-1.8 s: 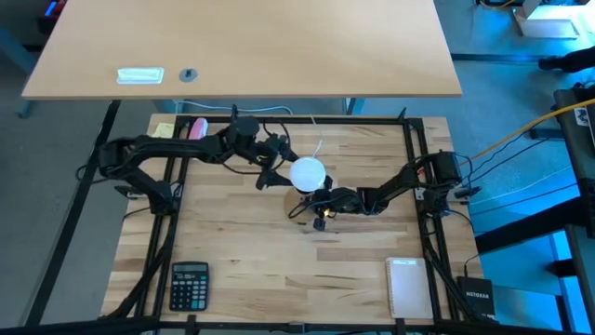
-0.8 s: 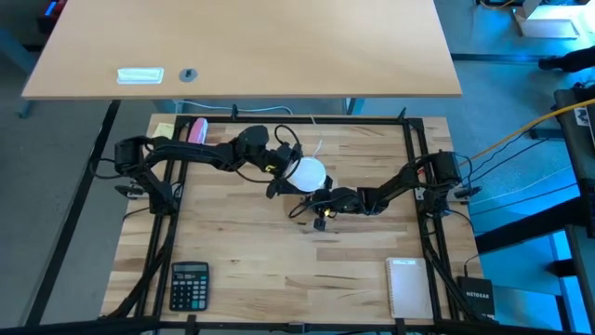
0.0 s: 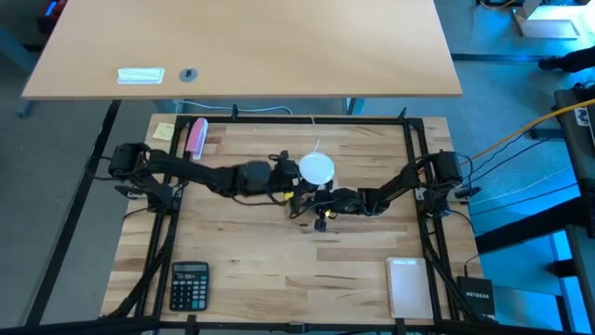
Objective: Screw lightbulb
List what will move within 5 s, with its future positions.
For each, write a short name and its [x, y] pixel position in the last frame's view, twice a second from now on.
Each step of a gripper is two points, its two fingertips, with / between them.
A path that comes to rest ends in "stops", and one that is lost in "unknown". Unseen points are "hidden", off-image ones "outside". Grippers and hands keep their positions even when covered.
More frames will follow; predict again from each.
white lightbulb: [316, 169] [301, 167] [304, 170] [306, 172] [307, 172] [308, 173] [310, 174] [307, 174] [307, 175] [314, 167] [302, 166]
robot's left gripper: [317, 171]/[320, 179] [303, 167]/[310, 175] [305, 170]/[312, 179] [303, 170]/[313, 184] [291, 180]/[298, 197] [294, 168]/[292, 184] [307, 168]/[301, 182] [311, 179]/[302, 192] [314, 182]/[308, 193] [316, 170]/[317, 178] [304, 166]/[310, 173]

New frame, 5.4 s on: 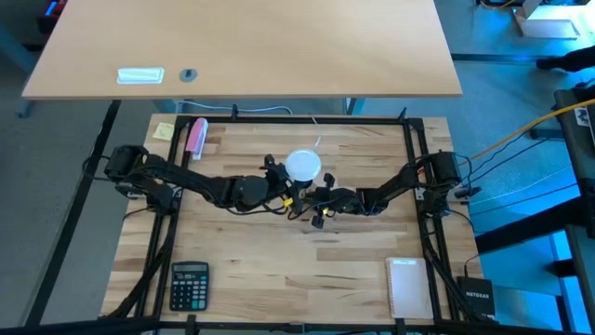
robot's left gripper: [305, 166]/[310, 173] [306, 168]/[311, 175] [306, 168]/[311, 176] [306, 168]/[311, 176] [306, 170]/[311, 178] [306, 171]/[314, 185] [282, 175]/[289, 193] [285, 165]/[286, 181] [300, 168]/[295, 182] [311, 177]/[304, 190] [315, 176]/[311, 186]
robot's right gripper: [303, 200]/[304, 197] [303, 202]/[305, 195] [314, 200]/[317, 187] [307, 203]/[309, 192] [300, 200]/[301, 197] stops

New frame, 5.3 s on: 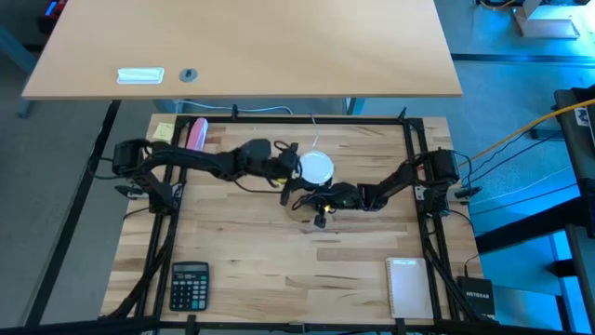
white lightbulb: [315, 168] [297, 159] [300, 163] [303, 165] [305, 166] [306, 167] [305, 165] [304, 164] [304, 162] [304, 161] [307, 157]
robot's left gripper: [319, 175]/[318, 182] [301, 159]/[307, 164] [304, 162]/[309, 169] [310, 171]/[315, 179] [310, 171]/[315, 179] [309, 169]/[315, 181] [297, 169]/[304, 187] [284, 163]/[286, 181] [296, 157]/[291, 172] [310, 167]/[300, 180] [315, 169]/[308, 180]
robot's right gripper: [301, 200]/[301, 198] [302, 194]/[302, 192] [301, 197]/[303, 191] [301, 200]/[302, 188] [295, 194]/[296, 185] stops

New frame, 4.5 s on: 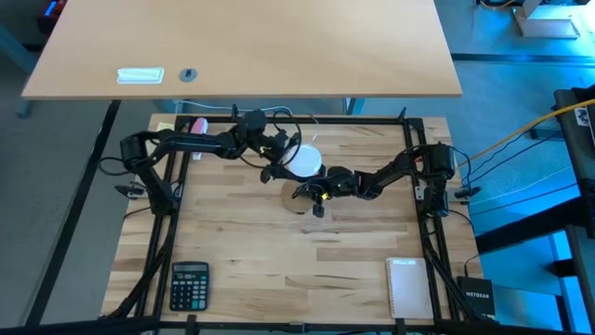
white lightbulb: [304, 161] [307, 157] [310, 154] [296, 151] [299, 152] [301, 153] stops
robot's left gripper: [310, 167]/[300, 180] [315, 169]/[308, 180] [319, 159]/[320, 166] [300, 150]/[307, 156] [302, 150]/[311, 159] [301, 149]/[313, 162] [302, 154]/[314, 167] [288, 157]/[298, 170] [287, 162]/[291, 177] [297, 153]/[293, 167] [311, 158]/[303, 171]

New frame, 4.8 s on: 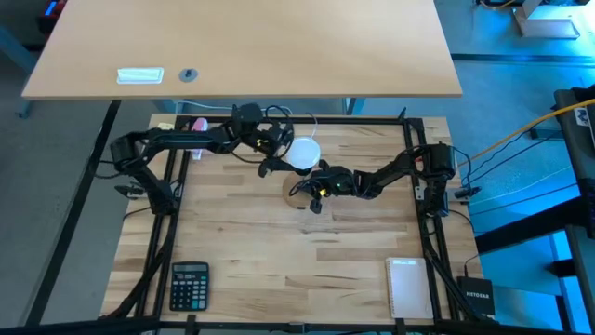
robot's left gripper: [305, 157]/[298, 170] [312, 163]/[304, 173] [317, 154]/[318, 162] [305, 143]/[312, 149] [306, 153]/[312, 160] [306, 155]/[313, 164] [297, 155]/[307, 168] [274, 158]/[280, 172] [292, 147]/[289, 160] [306, 153]/[300, 165] [310, 162]/[301, 173]

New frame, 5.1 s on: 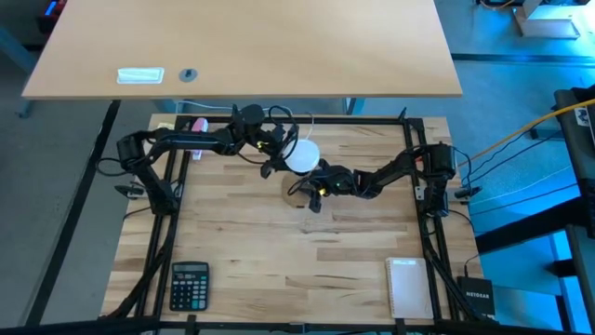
white lightbulb: [301, 156] [298, 151] [295, 145] [296, 148] [300, 148] stops
robot's left gripper: [309, 162]/[302, 172] [318, 153]/[317, 161] [294, 144]/[302, 149] [295, 146]/[303, 153] [297, 147]/[307, 156] [287, 155]/[299, 166] [278, 162]/[289, 174] [276, 154]/[283, 167] [293, 147]/[290, 161] [300, 153]/[294, 166] [305, 154]/[299, 167]

